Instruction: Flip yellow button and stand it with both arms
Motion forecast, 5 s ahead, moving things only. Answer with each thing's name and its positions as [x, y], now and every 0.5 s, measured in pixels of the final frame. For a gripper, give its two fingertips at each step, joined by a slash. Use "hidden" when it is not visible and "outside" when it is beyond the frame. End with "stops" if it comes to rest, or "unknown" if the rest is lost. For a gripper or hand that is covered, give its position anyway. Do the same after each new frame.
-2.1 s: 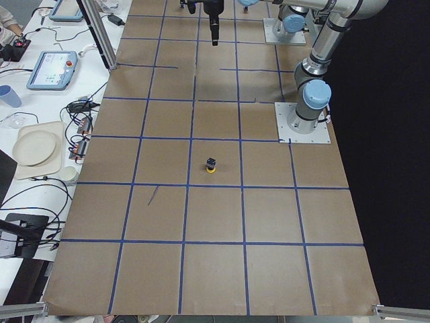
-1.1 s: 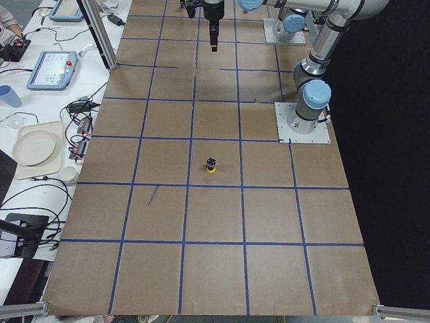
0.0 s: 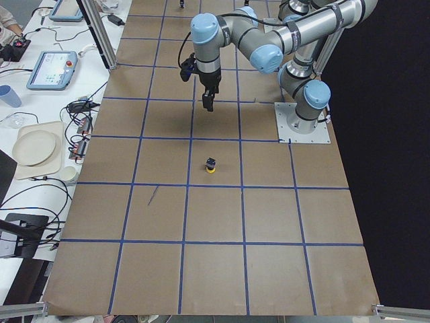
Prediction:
yellow button with black body: [211, 166] [211, 166] [211, 166] [211, 166] [211, 166] [211, 166] [211, 164] [212, 158] [213, 153] hidden hidden
robot's left gripper: [212, 110]/[216, 94] [206, 142]/[216, 126] [208, 157]/[218, 142] [209, 163]/[219, 148] [208, 168]/[218, 153] [209, 168]/[218, 155] [211, 167]/[217, 158] [212, 165]/[215, 160] [216, 145]/[220, 140] [223, 92]/[225, 86] [221, 38]/[222, 30]

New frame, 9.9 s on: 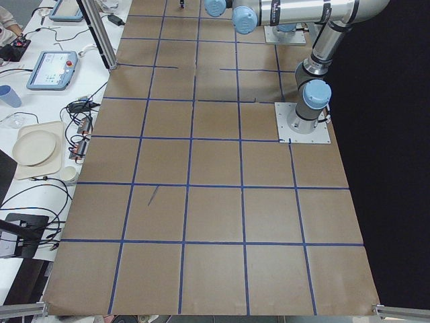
robot's left gripper: outside outside outside outside outside outside [203, 9]/outside [202, 34]/[199, 16] [202, 43]/[200, 29] [202, 52]/[200, 38] [204, 48]/[204, 36]

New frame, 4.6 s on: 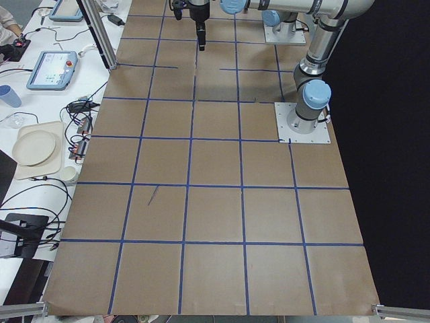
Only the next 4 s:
robot's left gripper: [202, 52]/[200, 38] [205, 47]/[206, 34] [207, 45]/[209, 31] [207, 45]/[209, 31] [207, 45]/[208, 31] stops
robot's right gripper: outside [214, 0]/outside [213, 3]/[213, 1] [214, 4]/[214, 2] [214, 4]/[214, 1] [215, 0]/outside outside outside outside

